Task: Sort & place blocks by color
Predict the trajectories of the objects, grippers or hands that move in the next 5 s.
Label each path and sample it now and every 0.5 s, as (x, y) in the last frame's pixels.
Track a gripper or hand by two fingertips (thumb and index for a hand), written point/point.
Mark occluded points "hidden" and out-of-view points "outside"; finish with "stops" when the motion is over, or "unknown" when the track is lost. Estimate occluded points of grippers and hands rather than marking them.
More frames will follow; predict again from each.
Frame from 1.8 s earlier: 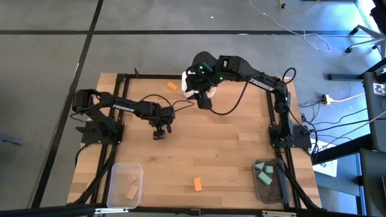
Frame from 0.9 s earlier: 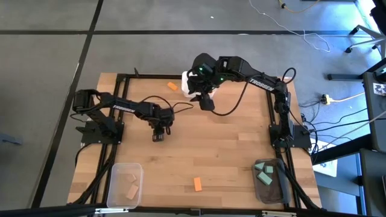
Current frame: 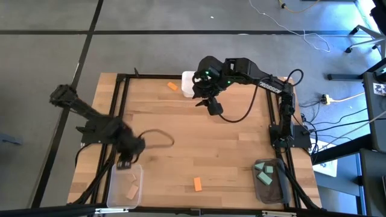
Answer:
robot's left gripper: (131, 156)/(130, 161) (123, 180)/(123, 185) (130, 189)/(130, 194) (130, 189)/(130, 195) (126, 182)/(128, 190) (132, 155)/(137, 161) (154, 127)/(158, 132) (162, 105)/(165, 110) (168, 83)/(171, 90) (172, 81)/(172, 88) (176, 83)/(174, 90)
robot's right gripper: (196, 106)/(193, 99) (195, 106)/(192, 99) (197, 112)/(193, 106) (197, 114)/(193, 107) (198, 113)/(194, 107) (213, 107)/(211, 100) (217, 99)/(218, 91) (218, 112)/(219, 104) (217, 108)/(220, 101) (219, 95)/(222, 88) (221, 87)/(225, 80)

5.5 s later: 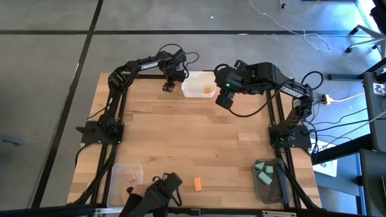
orange rectangular block: hidden hidden hidden hidden (182, 75) hidden (199, 90) stops
human hand: (151, 192)/(154, 183) (150, 191)/(153, 183) (151, 194)/(154, 187) (152, 197)/(156, 190) (165, 201)/(168, 194) (181, 203)/(185, 196) (177, 203)/(181, 195) (173, 210)/(177, 203) outside outside outside
robot's left gripper: (176, 82)/(174, 88) (175, 85)/(173, 91) (173, 88)/(171, 92) (175, 83)/(174, 86) (186, 70)/(185, 74) (200, 81)/(199, 85) (198, 86)/(197, 89) (200, 85)/(199, 91) (185, 97)/(184, 102) (178, 100)/(175, 107) (168, 106)/(166, 114)
robot's right gripper: (221, 87)/(225, 80) (221, 88)/(224, 80) (221, 88)/(224, 80) (221, 88)/(224, 80) (221, 88)/(224, 80) (220, 87)/(224, 80) (220, 87)/(224, 80) (220, 87)/(224, 80) (222, 97)/(224, 89) (222, 124)/(224, 117) (214, 150)/(216, 144)

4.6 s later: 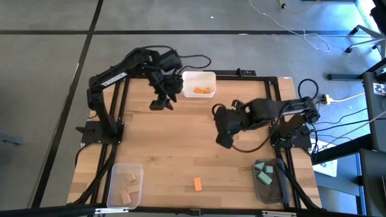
orange rectangular block: (197, 184) (197, 184) (197, 184) (197, 184) (197, 184) (197, 184) (195, 175) (191, 159) (188, 151) (186, 151) hidden
robot's left gripper: (176, 102)/(173, 109) (166, 106)/(164, 114) (160, 116)/(156, 125) stops
robot's right gripper: (220, 128)/(223, 121) (212, 155)/(215, 149) (204, 167)/(209, 165) (197, 181)/(200, 179) (199, 184)/(203, 181) (197, 183)/(201, 181) (195, 174)/(199, 172) (192, 154)/(195, 152) (187, 150)/(190, 148) (187, 142)/(191, 140) (186, 152)/(190, 149)

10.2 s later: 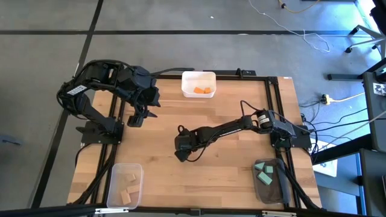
robot's left gripper: (160, 107)/(157, 117) (160, 107)/(157, 117) (159, 105)/(157, 114) (160, 101)/(158, 110) (159, 93)/(158, 103) (158, 86)/(158, 95) (156, 81)/(158, 89) (156, 80)/(158, 88) (159, 81)/(160, 90) (159, 79)/(161, 87) (161, 84)/(161, 84)
robot's right gripper: (185, 150)/(189, 147) (186, 149)/(189, 145) (194, 133)/(197, 129) (199, 106)/(201, 101) (200, 83)/(203, 79) (205, 81)/(207, 77) (205, 85)/(207, 81) (207, 83)/(210, 79) (208, 74)/(208, 74) (208, 73)/(208, 73) (232, 73)/(232, 73)

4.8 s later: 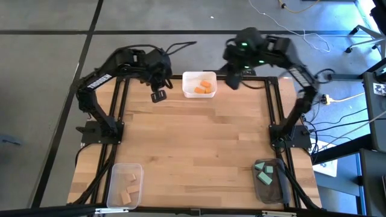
robot's left gripper: (164, 83)/(165, 84) (139, 82)/(139, 82) (94, 86)/(94, 86) (79, 95)/(79, 95) (80, 100)/(80, 100) (118, 104)/(118, 104) (145, 109)/(145, 109) (151, 116)/(151, 116) stops
robot's right gripper: (218, 71)/(218, 71) (258, 82)/(258, 82) (276, 92)/(276, 92) (290, 104)/(290, 104) (291, 107)/(291, 107) (266, 111)/(266, 111) (247, 117)/(247, 117) (244, 123)/(244, 123) (242, 121)/(242, 120) stops

